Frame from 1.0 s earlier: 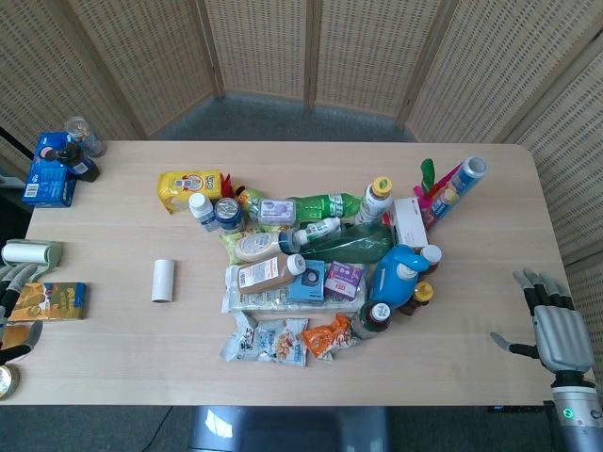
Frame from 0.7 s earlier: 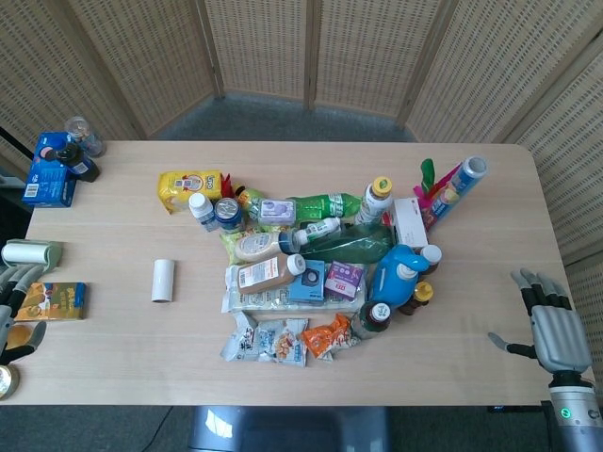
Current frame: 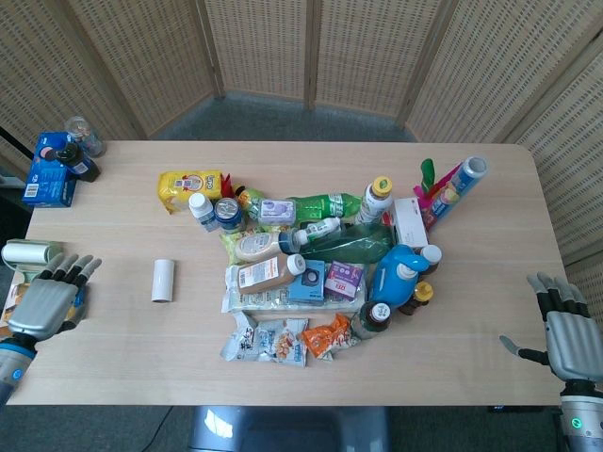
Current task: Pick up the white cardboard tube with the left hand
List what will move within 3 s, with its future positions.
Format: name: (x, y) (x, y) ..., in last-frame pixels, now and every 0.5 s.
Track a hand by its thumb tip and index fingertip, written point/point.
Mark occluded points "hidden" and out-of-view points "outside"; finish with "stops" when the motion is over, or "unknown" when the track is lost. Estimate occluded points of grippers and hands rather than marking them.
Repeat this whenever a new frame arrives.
white cardboard tube: (163, 281) (163, 281) (168, 279) (174, 276) (179, 275) (172, 273) (155, 245)
left hand: (83, 306)/(99, 261) (127, 293)/(148, 254) (157, 288)/(181, 251) (165, 290)/(188, 254) (176, 290)/(195, 259) (171, 285)/(179, 262) (158, 257)/(163, 232)
right hand: (501, 337)/(529, 277) (521, 344)/(555, 282) (531, 347)/(569, 287) (538, 349)/(578, 290) (546, 353)/(589, 295) (545, 353)/(588, 296) (530, 350)/(570, 293)

